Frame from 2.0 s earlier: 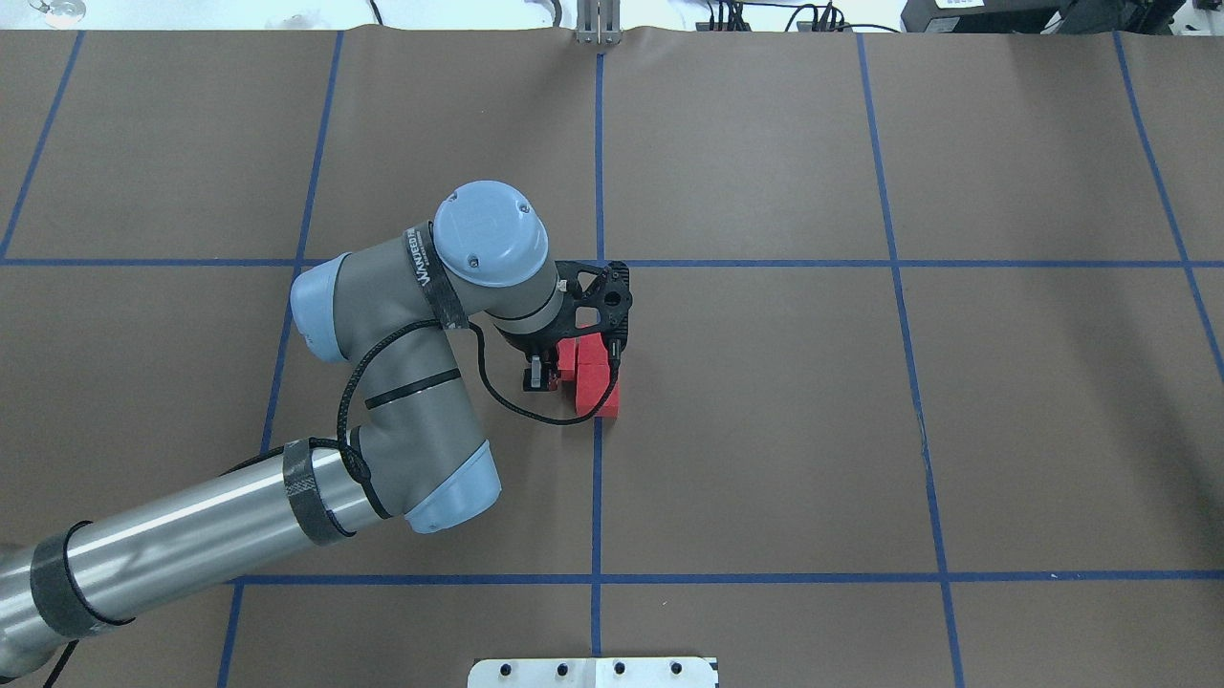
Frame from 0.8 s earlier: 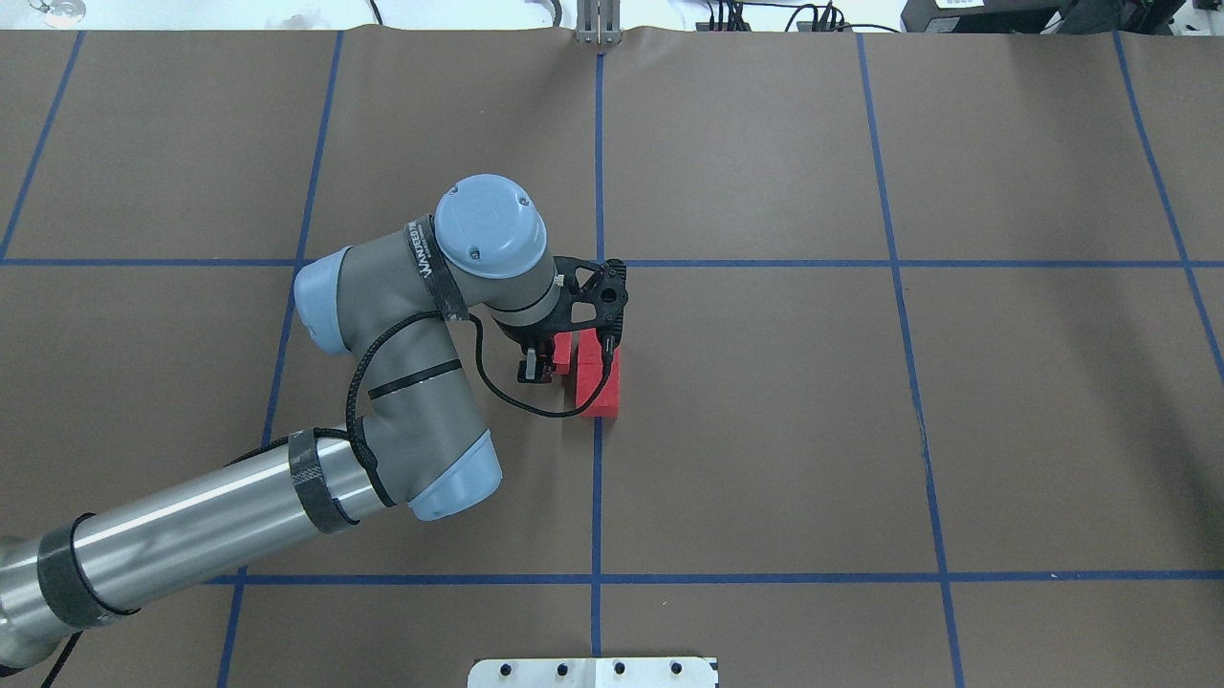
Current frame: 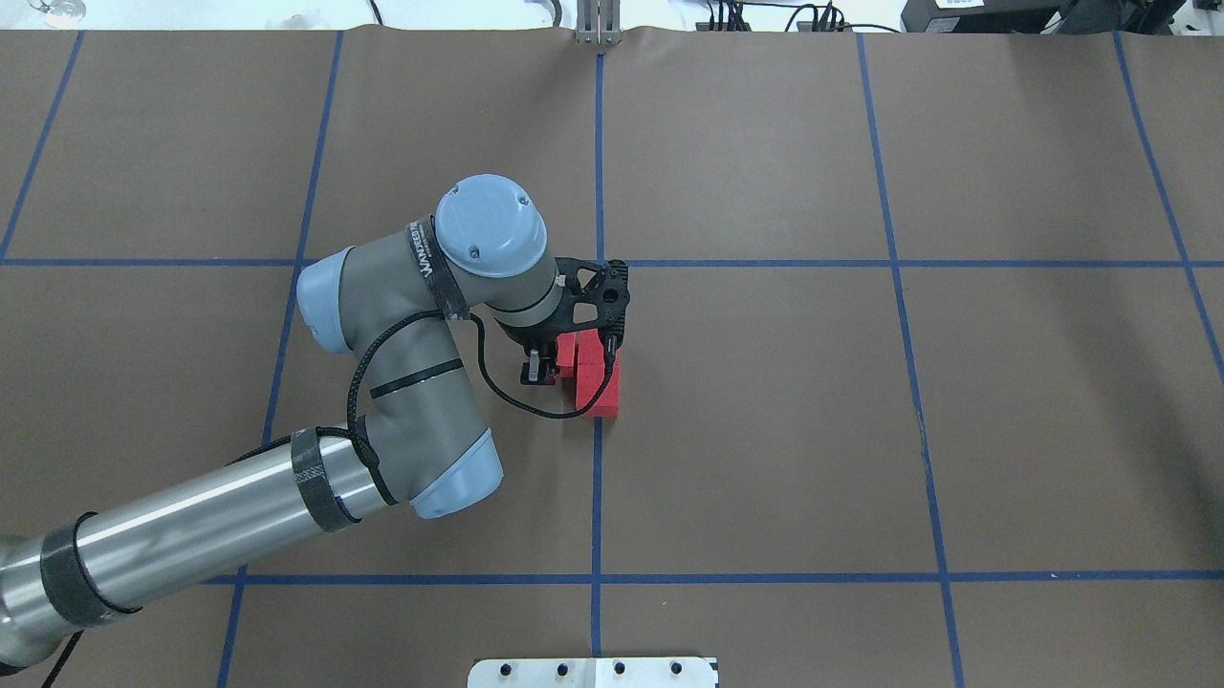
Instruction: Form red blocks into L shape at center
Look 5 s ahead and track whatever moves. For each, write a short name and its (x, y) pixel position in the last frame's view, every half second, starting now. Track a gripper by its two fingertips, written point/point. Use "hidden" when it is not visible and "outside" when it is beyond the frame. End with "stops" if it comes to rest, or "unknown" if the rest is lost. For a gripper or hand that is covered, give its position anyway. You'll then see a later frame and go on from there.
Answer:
robot's left gripper: (557, 327)/(552, 366) (556, 333)/(552, 373) (557, 328)/(554, 367) (556, 325)/(553, 364) (558, 326)/(555, 365) (560, 327)/(557, 367) (561, 328)/(559, 367) (559, 321)/(562, 376) (561, 313)/(564, 380) (520, 257)/(527, 325) (302, 181)/(326, 237)

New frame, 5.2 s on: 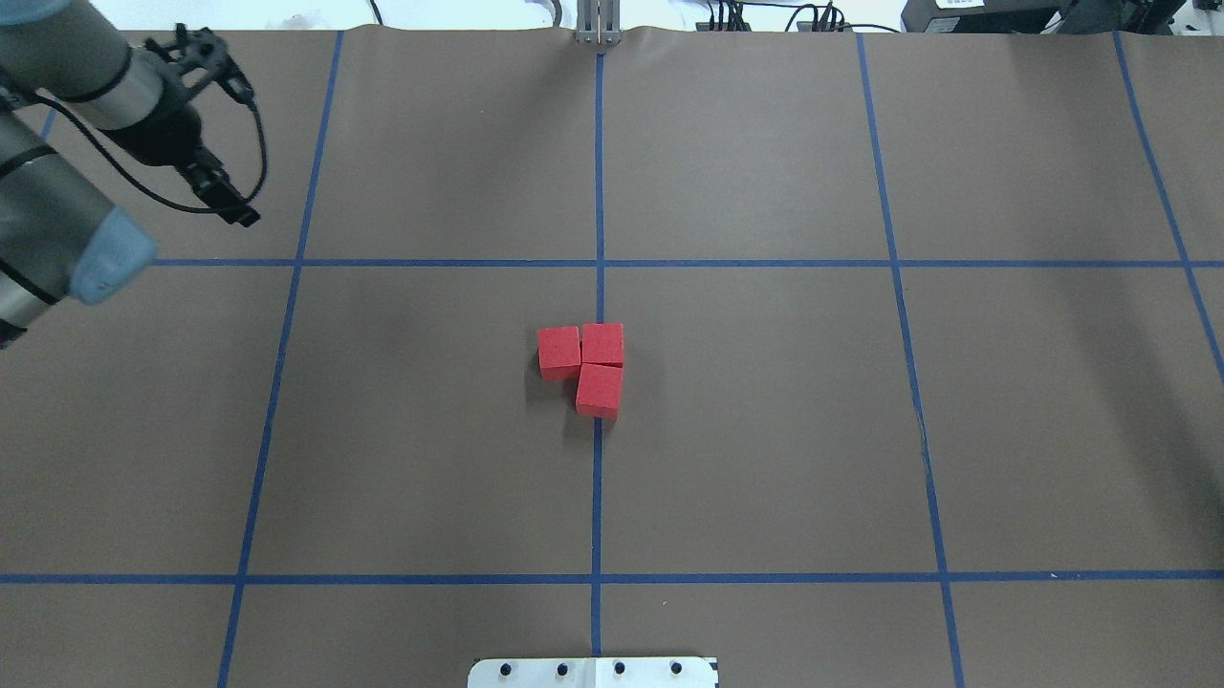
robot's left gripper: (220, 169)/(255, 219) outside outside outside outside outside stops

